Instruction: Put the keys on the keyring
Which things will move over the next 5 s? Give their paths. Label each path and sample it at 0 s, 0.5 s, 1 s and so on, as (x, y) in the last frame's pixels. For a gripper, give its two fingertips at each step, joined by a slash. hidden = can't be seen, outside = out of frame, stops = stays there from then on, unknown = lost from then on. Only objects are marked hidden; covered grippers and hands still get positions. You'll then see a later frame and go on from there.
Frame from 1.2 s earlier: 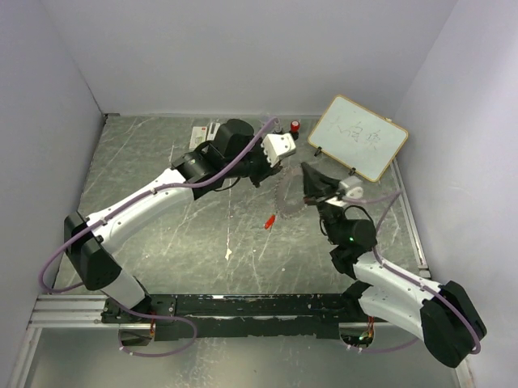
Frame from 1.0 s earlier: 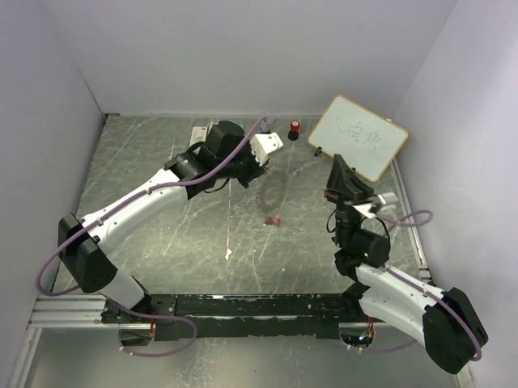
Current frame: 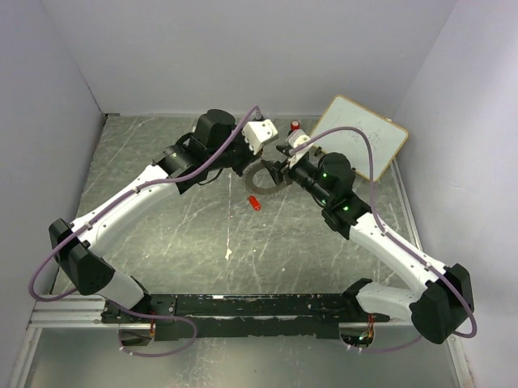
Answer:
large metal keyring disc: (265, 178) (264, 180) (256, 172) (265, 180) (269, 180) (263, 177) (264, 174) (254, 174) (259, 173) (261, 175) (269, 172)
red key tag: (254, 203) (252, 204) (230, 192) (240, 210) (251, 207) (255, 212) (262, 207) (235, 206) (255, 202) (257, 203) (267, 201)
robot's left gripper: (260, 156)/(260, 156) (259, 158)/(259, 158) (260, 157)/(260, 157) (263, 154)/(263, 154) (270, 161)/(270, 161) (270, 158)/(270, 158) (261, 154)/(261, 154) stops
robot's right gripper: (262, 159)/(275, 146) (260, 162)/(268, 152) (260, 156)/(261, 155) (272, 154)/(273, 153) (277, 155)/(278, 154) (299, 150)/(302, 149) (289, 138)/(304, 131) (263, 157)/(273, 146) (261, 162)/(270, 152) (261, 158)/(267, 152) (268, 153)/(269, 152)

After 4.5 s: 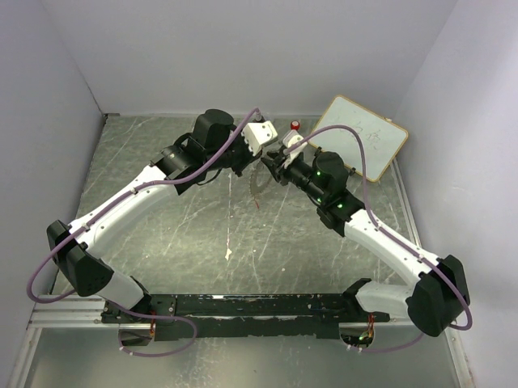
large metal keyring disc: (261, 175) (270, 172) (271, 170) (268, 169) (265, 168) (262, 166) (279, 170) (280, 177) (268, 183) stops
red key tag: (257, 203) (267, 201) (269, 200) (265, 199) (260, 198) (255, 196) (272, 197) (286, 198) (281, 204) stops
robot's left gripper: (260, 156)/(260, 156) (258, 154)/(258, 154) (258, 151)/(258, 151) (260, 150)/(260, 150) (260, 148)/(260, 148) (264, 147)/(264, 147) (286, 152)/(286, 152) (270, 171)/(270, 171) (247, 173)/(250, 177) (207, 164)/(226, 174) (199, 152)/(225, 159)
robot's right gripper: (262, 157)/(266, 152) (269, 153)/(270, 152) (270, 152)/(271, 150) (267, 151)/(268, 150) (268, 151)/(269, 149) (296, 161)/(311, 155) (316, 164)/(334, 160) (314, 166)/(332, 162) (311, 167)/(329, 163) (310, 168)/(331, 163) (309, 165)/(342, 165)

